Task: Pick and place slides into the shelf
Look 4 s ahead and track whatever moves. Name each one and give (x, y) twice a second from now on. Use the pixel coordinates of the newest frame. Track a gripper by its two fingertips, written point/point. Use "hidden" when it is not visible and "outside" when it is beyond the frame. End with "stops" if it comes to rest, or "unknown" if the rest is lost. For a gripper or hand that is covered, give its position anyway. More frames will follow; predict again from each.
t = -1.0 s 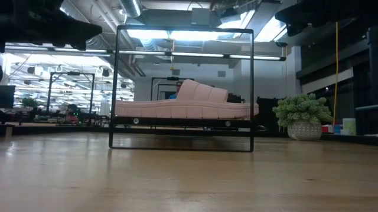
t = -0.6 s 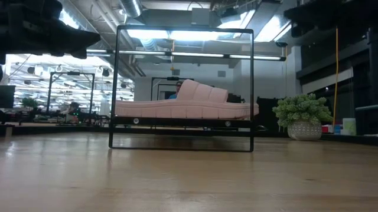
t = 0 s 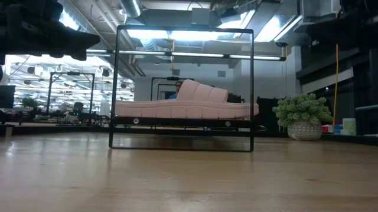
robot's right gripper: (309, 28)/(308, 28) (309, 36)/(308, 36) (310, 42)/(309, 43) (310, 46)/(309, 46) (312, 49)/(311, 50) (321, 40)/(321, 40) stops

